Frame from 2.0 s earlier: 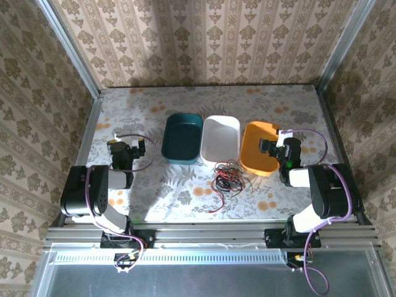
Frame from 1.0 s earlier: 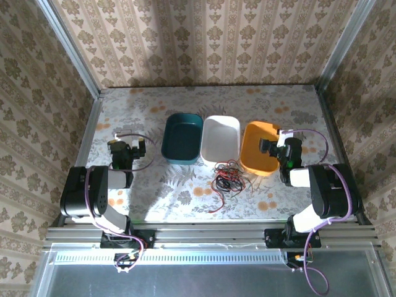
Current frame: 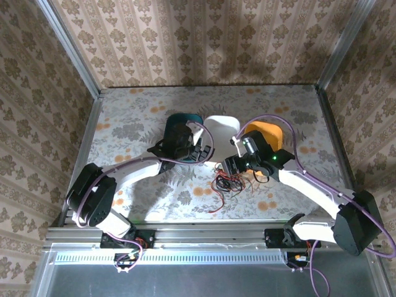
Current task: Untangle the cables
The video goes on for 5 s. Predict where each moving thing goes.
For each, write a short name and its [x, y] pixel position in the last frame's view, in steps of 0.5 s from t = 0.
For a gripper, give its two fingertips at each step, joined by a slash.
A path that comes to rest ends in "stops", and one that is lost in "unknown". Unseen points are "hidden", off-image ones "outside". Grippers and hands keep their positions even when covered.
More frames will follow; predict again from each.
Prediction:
teal plastic bin: [182, 139] [182, 139] [182, 139] [181, 135] [179, 128] [179, 120] stops
white plastic bin: [220, 140] [220, 140] [220, 140] [218, 137] [215, 132] [214, 127] stops
orange plastic bin: [261, 148] [261, 148] [261, 148] [257, 142] [253, 135] [251, 129] stops
robot's left gripper: [193, 137]/[211, 148] [200, 145]/[217, 159] [187, 120]/[206, 126] [193, 133]/[205, 137] [196, 121]/[202, 123] [193, 116]/[210, 121] [205, 149]/[218, 161] [206, 156]/[218, 168] [211, 156]/[222, 169] [214, 155]/[224, 168] [218, 158]/[225, 167]
robot's right gripper: [225, 164]/[240, 157] [243, 158]/[259, 158] [238, 140]/[249, 141] [236, 143]/[241, 143] [231, 132]/[235, 132] [227, 131]/[239, 131] [223, 164]/[231, 161] [225, 170]/[231, 167] [231, 166]/[236, 164] [230, 170]/[235, 169] [230, 168]/[232, 168]

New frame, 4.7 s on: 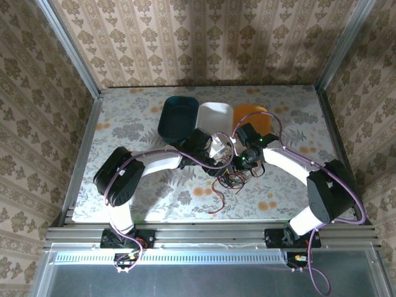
black cable: [235, 178] [237, 171] [253, 151] [282, 121] [288, 105] [258, 127] [250, 138] stops
black cable: [231, 180] [234, 175] [238, 170] [236, 170] [230, 171] [228, 170] [228, 170] [228, 170] [228, 170] [232, 165] [253, 145]
black cable: [229, 179] [231, 174] [234, 170] [232, 169] [226, 170] [224, 170] [223, 170] [223, 170] [223, 170] [224, 168] [228, 162]
black cable: [232, 183] [234, 178] [238, 174] [236, 174] [230, 175] [228, 174] [227, 174] [227, 174] [227, 174] [228, 172] [234, 164]
green cable: [229, 173] [228, 169] [228, 166] [225, 165] [218, 165] stops
robot's left gripper: [214, 157]/[224, 169] [224, 160]/[225, 162] [223, 160]/[224, 161] [219, 160]/[220, 161] [211, 163]/[211, 163] [208, 160]/[209, 160] stops
robot's right gripper: [229, 170]/[234, 169] [233, 162]/[234, 162] [255, 136]/[255, 136] [298, 109]/[299, 109] [301, 84]/[301, 84] [260, 112]/[260, 112] [248, 130]/[258, 133] [232, 148]/[243, 147] [236, 169]/[244, 169] [247, 157]/[247, 157] [280, 130]/[280, 130]

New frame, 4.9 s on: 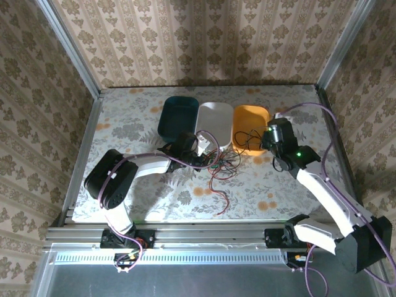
black cable: [246, 149] [282, 127] [282, 125] [282, 123] [277, 120] [279, 116] [287, 114] [294, 114] [301, 113] [315, 106] [332, 95]
black cable: [227, 163] [231, 158] [233, 159] [236, 160] [237, 161] [238, 160] [236, 156] [233, 151] [229, 145] [224, 145] [217, 147]
black cable: [231, 164] [244, 163] [249, 163] [253, 163] stops
robot's left gripper: [208, 159]/[209, 160] [208, 160]/[209, 160] [208, 160]/[208, 160] [208, 160]/[209, 161] [230, 136]/[237, 148] [246, 145]/[252, 156] [252, 141]/[258, 153] [252, 145]/[252, 145] [232, 139]/[232, 139] [212, 144]/[212, 145] [194, 145]/[195, 145]
robot's right gripper: [271, 134]/[271, 134] [308, 121]/[308, 122] [328, 109]/[328, 110] [318, 109]/[318, 110] [284, 116]/[284, 116] [293, 109]/[293, 109] [292, 103]/[292, 103] [296, 98]/[296, 98] [312, 111]/[312, 111] [349, 117]/[349, 117] [368, 111]/[368, 112]

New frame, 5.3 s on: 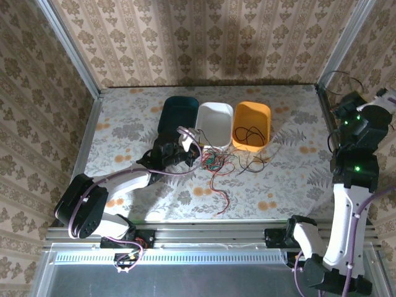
black cable: [342, 88] [311, 101] [280, 113] [254, 125] [251, 133] stops
black cable: [213, 149] [214, 149] [215, 150] [216, 150] [216, 151] [216, 151] [219, 144] [221, 134] [223, 116] [248, 102] [255, 116]
robot's left gripper: [203, 146]/[204, 146] [214, 144]/[214, 145] [212, 144]/[212, 144] [212, 147]/[213, 147] [213, 149]/[213, 149] [214, 149]/[214, 149] [218, 135]/[219, 135] [220, 135]/[221, 135] [213, 134]/[219, 141] [207, 141]/[215, 148] [208, 148]/[216, 156]
robot's right gripper: [355, 93]/[355, 93] [284, 85]/[284, 85] [272, 100]/[273, 100] [266, 115]/[266, 115] [257, 127]/[266, 130] [260, 133]/[271, 136] [222, 154]/[231, 152] [225, 145]/[225, 145] [234, 117]/[234, 117] [254, 103]/[255, 103] [258, 120]/[258, 120]

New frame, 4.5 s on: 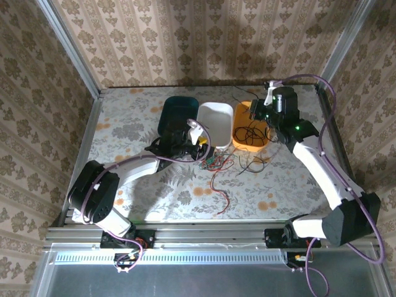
black cable: [248, 102] [255, 116] [252, 124] stops
black cable: [252, 163] [252, 163] [252, 163] [252, 163] [252, 163] [253, 165] [256, 164] [267, 148] [257, 131] [254, 127] [254, 127]
robot's left gripper: [207, 141]/[215, 148] [208, 148]/[216, 156] [208, 149]/[217, 158] [212, 149]/[220, 158] [218, 146]/[226, 155] [217, 147]/[225, 156] [214, 152]/[222, 161] [212, 153]/[220, 162] [211, 154]/[219, 163] [209, 150]/[218, 158] [203, 148]/[213, 156]
robot's right gripper: [254, 102]/[254, 102] [258, 120]/[259, 120] [250, 128]/[252, 129] [262, 126]/[270, 132] [261, 164]/[270, 168] [259, 169]/[267, 173] [266, 168]/[266, 168] [282, 149]/[282, 149] [265, 121]/[268, 122] [255, 130]/[263, 132] [226, 161]/[234, 160]

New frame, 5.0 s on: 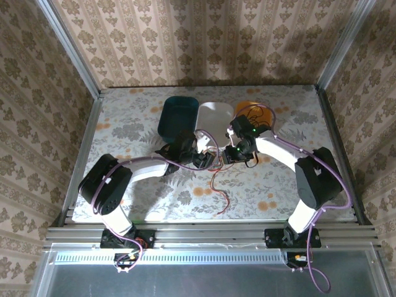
red cable: [220, 161] [221, 162] [226, 156] [236, 141] [239, 130] [230, 125] [221, 121] [216, 120] [215, 123] [214, 126] [213, 127]
red cable: [218, 186] [218, 186] [220, 184] [225, 180] [228, 178] stops
green cable: [213, 160] [213, 160] [214, 161] [217, 162] [219, 162] stops
robot's left gripper: [203, 148]/[213, 156] [203, 151]/[212, 159] [204, 155]/[213, 163] [209, 153]/[217, 161] [209, 156]/[217, 163] [209, 157]/[217, 165] [196, 142]/[208, 149] [190, 143]/[203, 150] [189, 145]/[202, 152] [193, 145]/[205, 152] [204, 150]/[214, 159]
robot's right gripper: [226, 162]/[234, 160] [229, 166]/[234, 165] [234, 153]/[234, 153] [247, 131]/[247, 131] [275, 101]/[275, 101] [283, 66]/[283, 66] [244, 85]/[245, 85] [229, 115]/[230, 115] [223, 125]/[223, 125] [220, 114]/[228, 112] [224, 160]/[231, 157]

